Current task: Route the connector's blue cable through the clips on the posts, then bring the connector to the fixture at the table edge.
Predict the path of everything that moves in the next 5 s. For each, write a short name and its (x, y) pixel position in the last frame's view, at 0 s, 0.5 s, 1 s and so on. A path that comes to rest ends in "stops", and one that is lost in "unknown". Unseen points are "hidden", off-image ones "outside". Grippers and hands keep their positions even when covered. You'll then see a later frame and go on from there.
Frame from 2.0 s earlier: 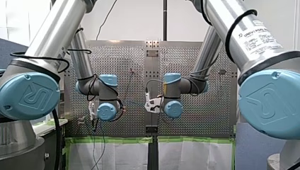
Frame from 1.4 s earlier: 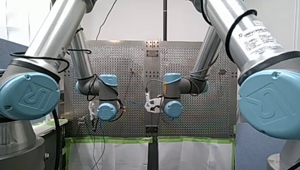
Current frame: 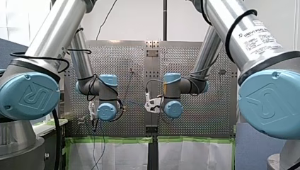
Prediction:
blue cable with connector: (112, 117) (112, 117) (112, 117) (112, 117) (112, 118) (112, 118) (112, 119) (113, 121) (115, 121) (118, 120) (119, 116)
robot's left gripper: (118, 104) (118, 104) (118, 104) (118, 104) (118, 104) (118, 104) (117, 105) (116, 112) (123, 107) (124, 107) (124, 96)
robot's right gripper: (161, 100) (161, 100) (161, 100) (161, 100) (161, 100) (161, 100) (161, 102) (161, 114) (166, 120) (166, 120) (162, 106)

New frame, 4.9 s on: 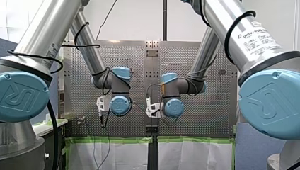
blue cable with connector: (119, 117) (119, 111) (116, 106) (118, 102) (120, 101) (123, 100) stops
robot's left gripper: (124, 100) (123, 91) (118, 88) (120, 81) (121, 78) (123, 72) (121, 71) (120, 72) (119, 70) (118, 71) (117, 72)
robot's right gripper: (163, 110) (162, 91) (163, 74) (165, 74) (166, 75) (166, 76) (166, 73) (166, 72) stops

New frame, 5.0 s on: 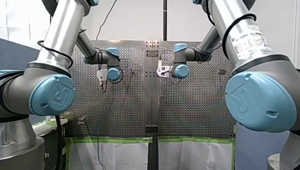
robot's left gripper: (117, 72) (118, 71) (118, 71) (118, 72) (118, 75) (121, 77) (120, 78) (124, 72) (126, 60) (126, 69) (126, 69)

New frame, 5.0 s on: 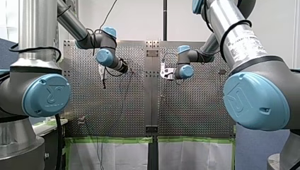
robot's left gripper: (126, 69) (126, 69) (129, 69) (138, 71) (145, 70) stops

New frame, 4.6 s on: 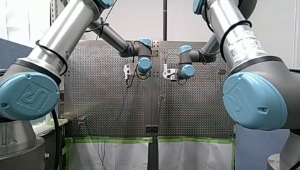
robot's left gripper: (143, 71) (143, 71) (142, 70) (142, 74) (142, 79) (143, 85) (143, 90) (142, 94) (146, 94) (147, 98) (149, 102)
robot's right gripper: (172, 77) (172, 77) (172, 77) (172, 78) (175, 84) (173, 85) (172, 86) (172, 86) (176, 91) (180, 96) (182, 94)

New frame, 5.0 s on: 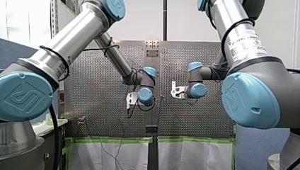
robot's left gripper: (149, 102) (149, 100) (152, 99) (153, 99) (154, 99) (153, 100) (153, 97) (154, 97) (154, 96) stops
robot's right gripper: (182, 94) (182, 95) (185, 96) (187, 95) (190, 95) (189, 95) (190, 95) (190, 93) (189, 96) (188, 96) (188, 94)

